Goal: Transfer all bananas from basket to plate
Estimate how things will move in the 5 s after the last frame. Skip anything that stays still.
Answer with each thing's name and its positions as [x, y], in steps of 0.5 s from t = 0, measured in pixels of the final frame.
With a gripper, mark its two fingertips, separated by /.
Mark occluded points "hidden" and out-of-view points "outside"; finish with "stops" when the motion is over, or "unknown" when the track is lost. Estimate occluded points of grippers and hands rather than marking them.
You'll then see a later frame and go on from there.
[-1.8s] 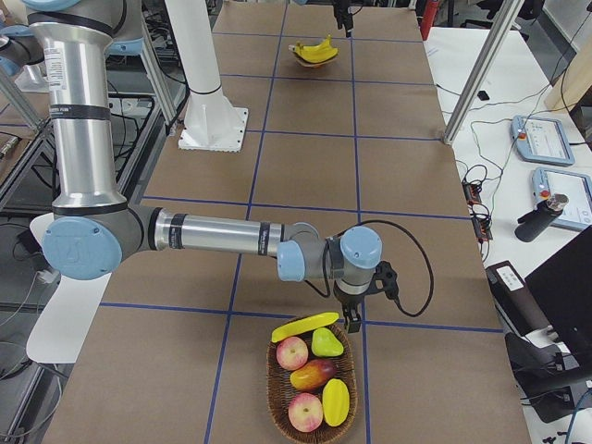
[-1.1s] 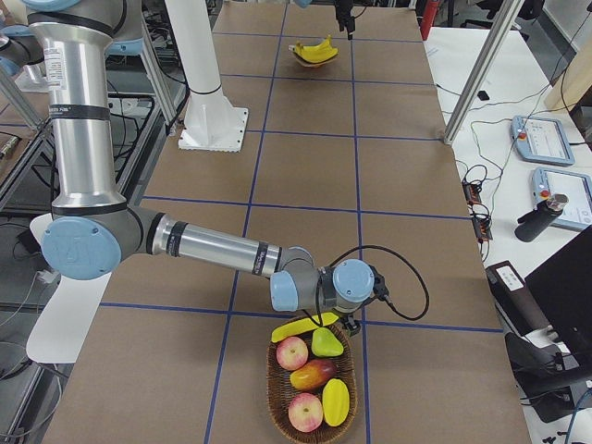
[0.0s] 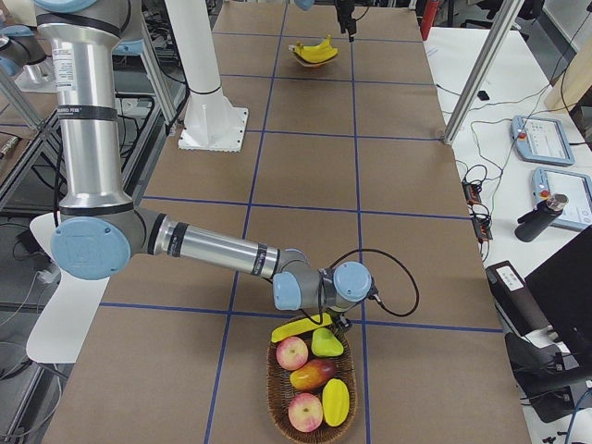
yellow banana: [303, 326] [302, 326] [301, 327] [300, 328] [299, 328] [298, 329] [297, 329] [295, 329] [299, 318] [305, 300] [318, 266]
robot's right gripper: [319, 297]/[334, 324] [317, 297]/[331, 322] [317, 299]/[329, 321] [315, 300]/[327, 322] [316, 300]/[328, 323] [314, 302]/[326, 326] [311, 304]/[322, 328] [312, 310]/[319, 324] [314, 312]/[320, 324] [317, 300]/[321, 312] [343, 260]/[346, 272]

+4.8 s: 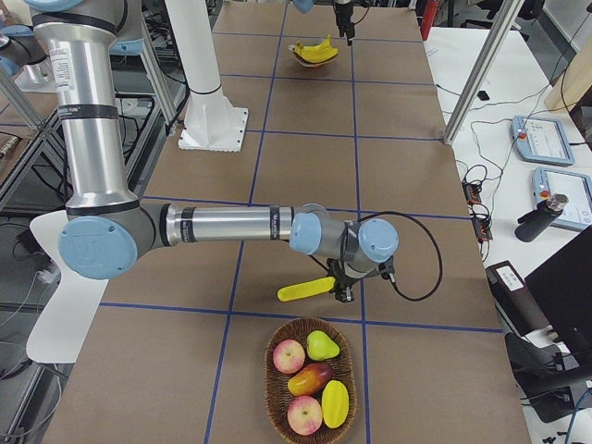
yellow banana: [309, 289] [336, 222] [345, 163] [341, 128] [337, 114] [333, 100] [329, 91] [327, 89] stops
robot's left gripper: [342, 37]/[349, 45] [342, 45]/[348, 52] [342, 55]/[348, 60] [339, 56]/[348, 57] [335, 57]/[345, 52] [315, 68]/[323, 62] [305, 72]/[311, 65] [301, 78]/[306, 72] [298, 84]/[304, 79] [298, 88]/[302, 83] [298, 89]/[301, 85]
robot's right gripper: [330, 277]/[333, 289] [365, 215]/[366, 227] [361, 154]/[361, 163] [351, 124]/[348, 132] [346, 107]/[342, 115] [340, 96]/[338, 104] [331, 89]/[329, 98] [328, 86]/[326, 94] stops

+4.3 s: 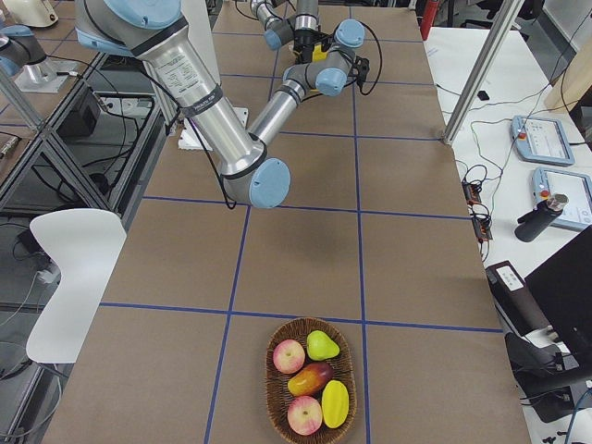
yellow banana: [326, 87] [325, 87] [325, 86] [325, 86] [325, 86] [330, 68] [333, 54] [334, 46] [335, 38] [328, 47] [323, 53]
robot's left gripper: [298, 86]/[304, 80] [298, 89]/[301, 84] [298, 90]/[301, 87] [299, 89]/[301, 87] [299, 90]/[302, 88] [306, 83]/[308, 82] [320, 55]/[321, 54] [323, 44]/[327, 44] [322, 46]/[327, 46] [314, 57]/[318, 58] [310, 57]/[314, 58]
robot's right gripper: [328, 84]/[326, 93] [327, 84]/[326, 93] [326, 82]/[324, 91] [327, 74]/[323, 92] [332, 69]/[327, 92] [351, 74]/[345, 97] [361, 92]/[354, 115] [364, 103]/[357, 126] [365, 107]/[358, 129] stops

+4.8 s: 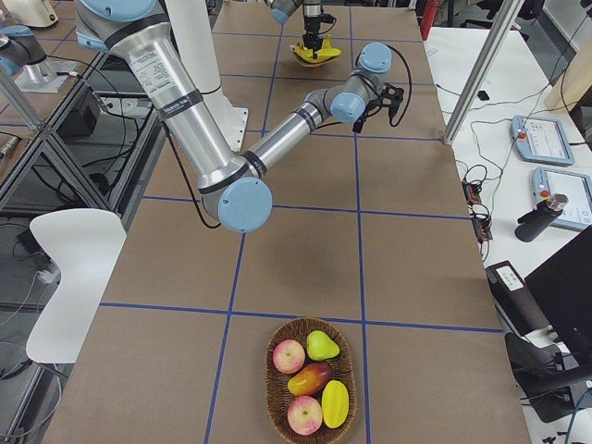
robot's left gripper: [310, 57]/[315, 59] [308, 55]/[314, 57] [310, 50]/[320, 52] [328, 31]/[336, 34] [348, 1]/[351, 9] outside outside outside stops
robot's right gripper: [365, 108]/[358, 130] [365, 109]/[358, 131] [366, 110]/[359, 133] [374, 133]/[369, 156] [371, 196]/[372, 221] [357, 251]/[363, 280] [345, 273]/[350, 305] [339, 282]/[339, 316] stops

